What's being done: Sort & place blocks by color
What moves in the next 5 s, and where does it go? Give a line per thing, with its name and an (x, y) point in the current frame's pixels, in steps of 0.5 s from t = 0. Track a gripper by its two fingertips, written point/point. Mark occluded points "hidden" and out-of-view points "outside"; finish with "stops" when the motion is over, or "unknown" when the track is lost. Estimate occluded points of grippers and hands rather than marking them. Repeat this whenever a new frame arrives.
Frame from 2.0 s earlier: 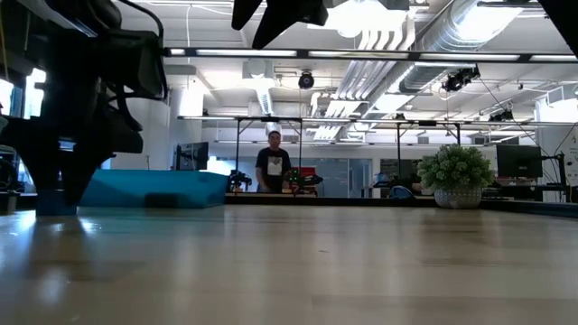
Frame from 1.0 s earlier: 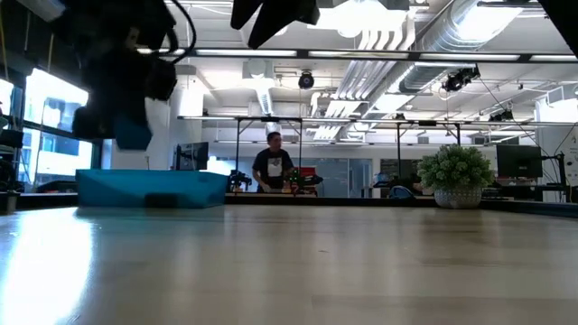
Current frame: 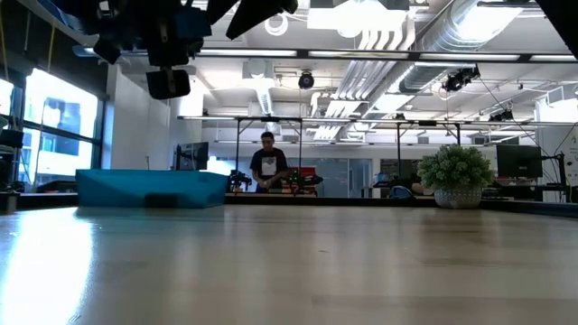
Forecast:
blue block: (191, 23) (192, 22) (193, 22) (193, 22) (232, 36) (281, 46) (371, 64) (450, 90) hidden hidden hidden
robot's left gripper: (198, 33)/(196, 18) (205, 19)/(202, 5) (208, 14)/outside (210, 18)/(207, 1) (217, 29)/outside (217, 29)/outside (217, 29)/outside (222, 35)/(214, 6) (225, 39)/(219, 11) (238, 50)/(237, 24) (241, 43)/(240, 15)
robot's right gripper: (210, 21)/(228, 36) (197, 10)/(219, 20) (192, 6)/(212, 16) (196, 8)/(207, 14) (207, 24)/(218, 31) (273, 51)/(282, 58) (343, 51)/(346, 57) (538, 89)/(514, 95) outside outside outside

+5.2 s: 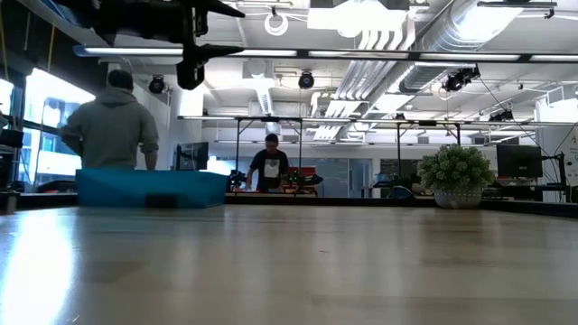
robot's left gripper: (244, 46)/(244, 19) (222, 19)/outside (170, 6)/outside (135, 28)/(129, 9) (141, 58)/(137, 44) (154, 99)/(151, 86) (157, 90)/(153, 77) (157, 90)/(153, 77) (157, 91)/(153, 78) (157, 89)/(153, 80) (149, 70)/(137, 58)
robot's right gripper: outside outside outside outside outside outside/(282, 9) (301, 18)/(310, 28) outside outside outside/(443, 23) (449, 48)/(437, 69)

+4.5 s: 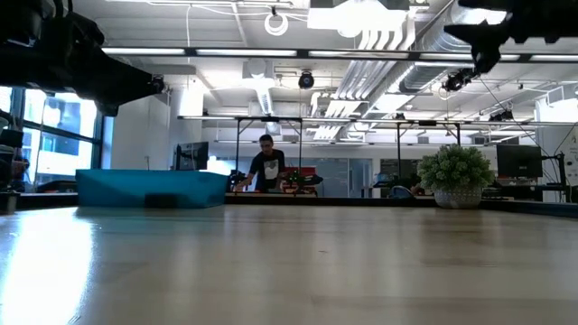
robot's left gripper: (157, 89)/(153, 80) (149, 70)/(137, 58) (145, 61)/(131, 46) (146, 74)/(134, 63) stops
robot's right gripper: outside/(443, 23) (449, 48)/(437, 69) (450, 63)/(438, 84) (450, 65)/(438, 87) (450, 70)/(439, 92) stops

